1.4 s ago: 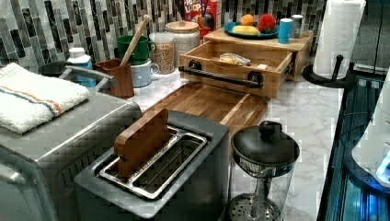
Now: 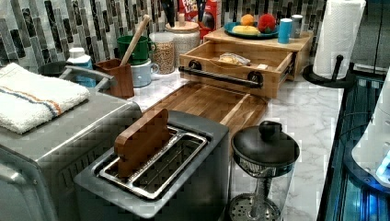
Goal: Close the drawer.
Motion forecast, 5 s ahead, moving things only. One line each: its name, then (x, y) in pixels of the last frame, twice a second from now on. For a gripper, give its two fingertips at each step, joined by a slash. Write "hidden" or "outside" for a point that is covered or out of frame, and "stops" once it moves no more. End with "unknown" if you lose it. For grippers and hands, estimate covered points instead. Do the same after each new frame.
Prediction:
wooden drawer with black handle: (236, 68) (236, 68) (236, 68) (236, 68) (236, 68) (237, 67) (238, 66) (240, 64) (244, 60) (250, 56) (253, 54)
black robot gripper: (172, 27)/(199, 18) (180, 47)/(191, 42) (193, 70)/(195, 67) (200, 87)/(203, 85) (202, 102)/(204, 100) (211, 100)/(214, 98) (217, 95)/(219, 93) (221, 89)/(223, 88) (221, 79)/(224, 78) (228, 70)/(231, 68) (234, 67)/(236, 65)

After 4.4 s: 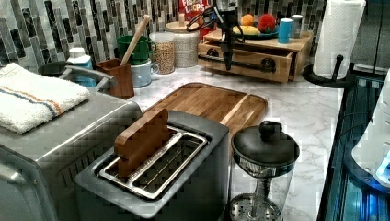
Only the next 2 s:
black robot gripper: (227, 71)/(230, 69) (233, 67)/(235, 66) stops

